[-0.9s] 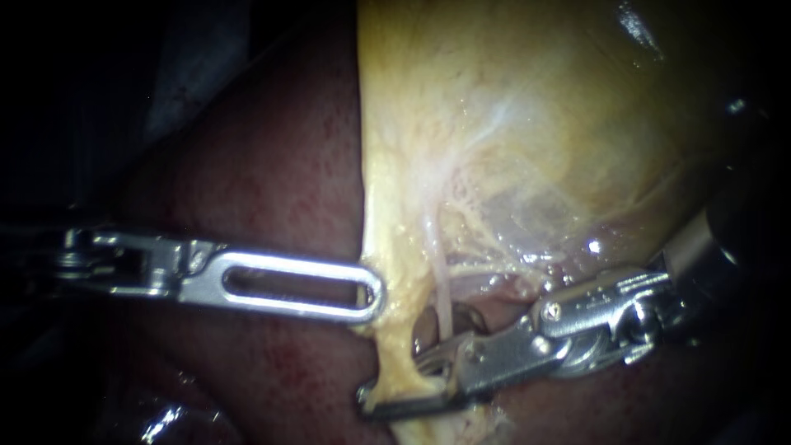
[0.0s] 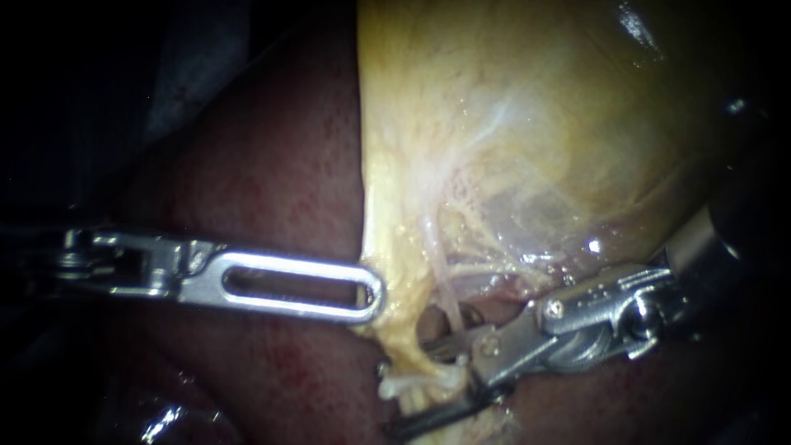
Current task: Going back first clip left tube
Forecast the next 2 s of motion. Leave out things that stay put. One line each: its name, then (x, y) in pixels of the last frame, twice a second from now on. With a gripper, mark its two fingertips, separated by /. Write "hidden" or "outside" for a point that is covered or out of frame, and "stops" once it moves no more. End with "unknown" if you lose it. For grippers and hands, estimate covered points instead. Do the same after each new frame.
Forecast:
yellow duct tube: (399, 329) (399, 331) (402, 331) (415, 331) (429, 331)
left gripper: (386, 295)/(376, 297) (386, 295)/(376, 297) (388, 292)/(378, 294) (403, 278)/(393, 281) (424, 281)/(414, 282)
right gripper: (381, 367)/(389, 433) (414, 332)/(424, 406) (496, 295)/(515, 377) (519, 269)/(540, 352) (520, 271)/(540, 354)

